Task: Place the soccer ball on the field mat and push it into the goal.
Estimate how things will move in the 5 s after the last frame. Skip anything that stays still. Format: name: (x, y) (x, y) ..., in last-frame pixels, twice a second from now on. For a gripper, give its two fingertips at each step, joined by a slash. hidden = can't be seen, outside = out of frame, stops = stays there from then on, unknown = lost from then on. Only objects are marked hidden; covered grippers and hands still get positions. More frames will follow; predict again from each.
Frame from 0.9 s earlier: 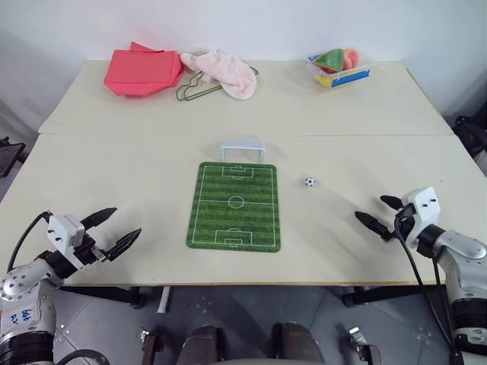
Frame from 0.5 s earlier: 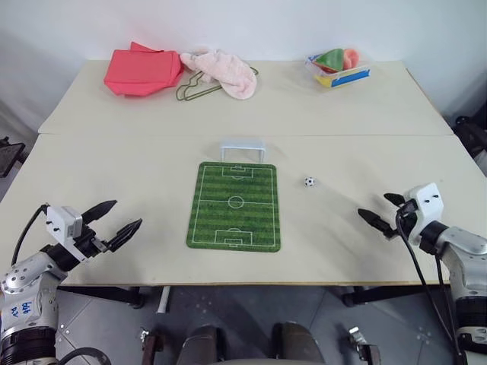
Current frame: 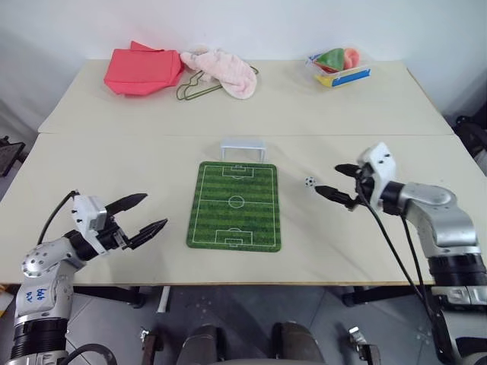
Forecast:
small black and white soccer ball: (310, 182) (310, 182) (276, 203) (243, 224) (231, 231) (231, 232) (231, 232) (231, 232) (230, 215) (228, 152) (225, 148)
left gripper: (148, 195)/(168, 219) (160, 198)/(179, 224) (164, 204)/(180, 232) (168, 209)/(182, 239) (170, 219)/(181, 251) (170, 217)/(182, 249) (172, 211)/(184, 244) (174, 211)/(185, 244) (173, 211)/(185, 243) (170, 198)/(182, 230) (139, 182)/(158, 208)
right gripper: (334, 167)/(314, 188) (313, 170)/(296, 189) (275, 195)/(266, 210) (237, 219)/(236, 231) (226, 226)/(226, 239) (223, 225)/(223, 245) (221, 211)/(221, 233) (226, 239)/(224, 243) (222, 220)/(221, 223) (251, 150)/(250, 153) (312, 164)/(304, 188)

